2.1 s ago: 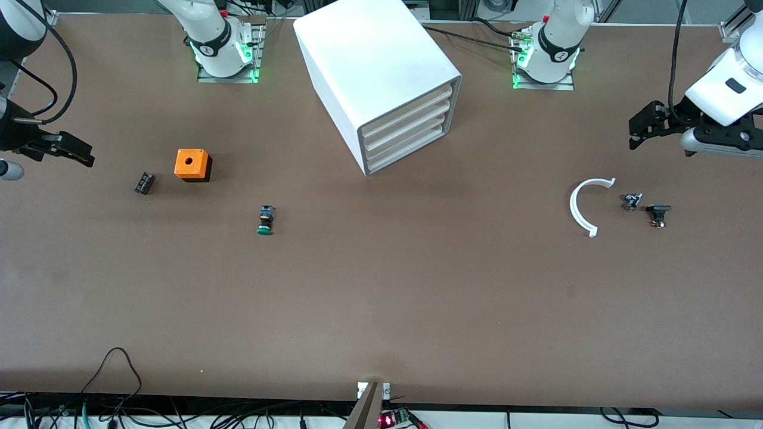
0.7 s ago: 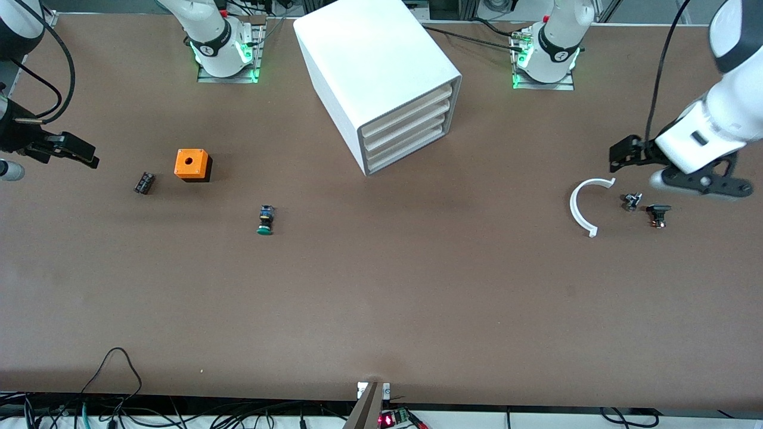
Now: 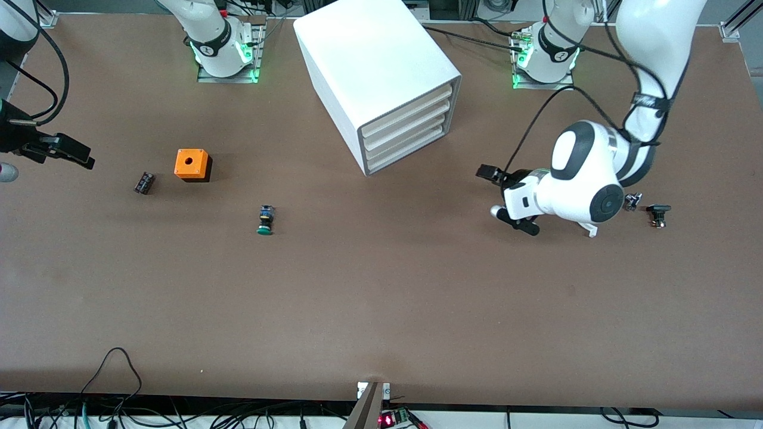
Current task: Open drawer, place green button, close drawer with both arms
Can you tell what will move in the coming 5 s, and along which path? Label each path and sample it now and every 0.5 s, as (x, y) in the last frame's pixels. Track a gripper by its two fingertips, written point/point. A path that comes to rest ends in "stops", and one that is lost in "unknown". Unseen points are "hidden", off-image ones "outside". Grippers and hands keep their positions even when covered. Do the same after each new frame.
green push button: (266, 220) (266, 220) (266, 220) (266, 220) (266, 220) (266, 220) (266, 220) (263, 224) (260, 229) (256, 235) (311, 222)
white drawer: (393, 123) (393, 123) (393, 123) (393, 123) (393, 123) (410, 143) (422, 158) stops
robot's left gripper: (477, 172)/(502, 185) (429, 152)/(448, 158) (406, 137)/(424, 146) (406, 133)/(423, 139) (404, 133)/(417, 137) (422, 158)/(428, 160) (444, 188)/(455, 190) (482, 209)/(499, 213) (582, 177)/(613, 193) (639, 149)/(686, 167) (640, 150)/(688, 168)
robot's right gripper: (46, 159)/(90, 165) (50, 162)/(94, 167) (108, 196)/(149, 198) (173, 208)/(211, 207) (222, 222)/(256, 220) (233, 216)/(264, 215) (245, 217)/(275, 215) (258, 219)/(277, 217) (262, 225)/(273, 224) (245, 233)/(258, 228) (298, 228)/(309, 217)

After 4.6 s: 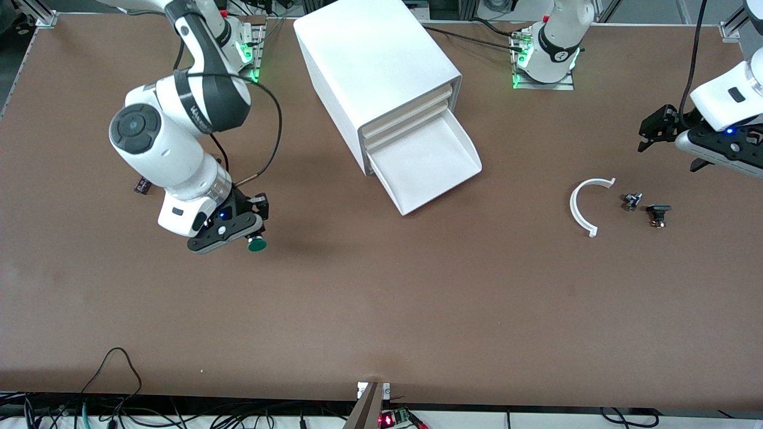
green push button: (255, 236) (329, 217) (391, 198) (410, 177) (416, 169) (416, 169) (416, 169) (416, 169) (416, 169) (416, 169) (399, 143)
white drawer: (423, 161) (423, 161) (423, 161) (423, 161) (423, 161) (423, 161) (423, 161) (423, 161) (423, 161) (423, 160) (404, 134)
robot's left gripper: (641, 149)/(689, 167) (640, 150)/(688, 168) (642, 152)/(690, 169) (640, 152)/(687, 170) (638, 152)/(686, 170) (637, 153)/(684, 171) (602, 165)/(646, 183) (492, 210)/(529, 217) (468, 232)/(500, 238) (441, 207)/(471, 207) (419, 172)/(449, 167)
robot's right gripper: (248, 234)/(261, 229) (320, 223)/(330, 211) (383, 209)/(385, 197) (405, 189)/(403, 177) (416, 177)/(413, 167) (416, 178)/(414, 163) (402, 202)/(406, 168) (277, 242)/(305, 206) (167, 228)/(213, 217) (68, 192)/(116, 205) (15, 176)/(62, 186)

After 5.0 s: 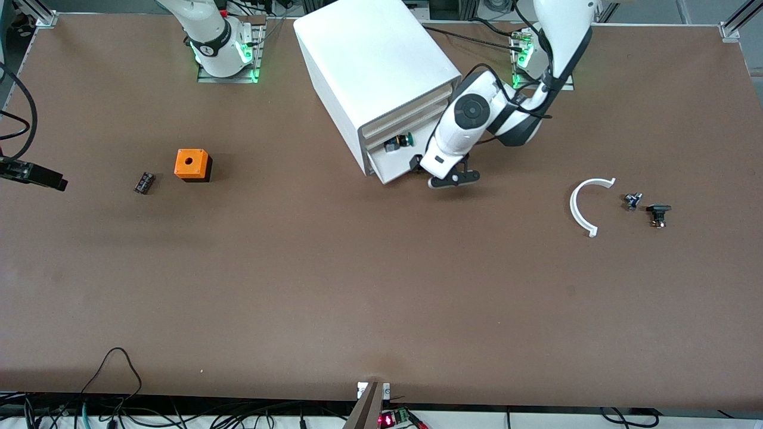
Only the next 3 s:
robot's left gripper: (418, 170)/(447, 166) (402, 149)/(430, 141) (442, 199)/(469, 185) (539, 188)/(575, 175) (607, 139)/(653, 141) (614, 137)/(662, 139) (638, 149)/(687, 148)
robot's right gripper: (16, 175)/(63, 186) (44, 144)/(89, 151) stops

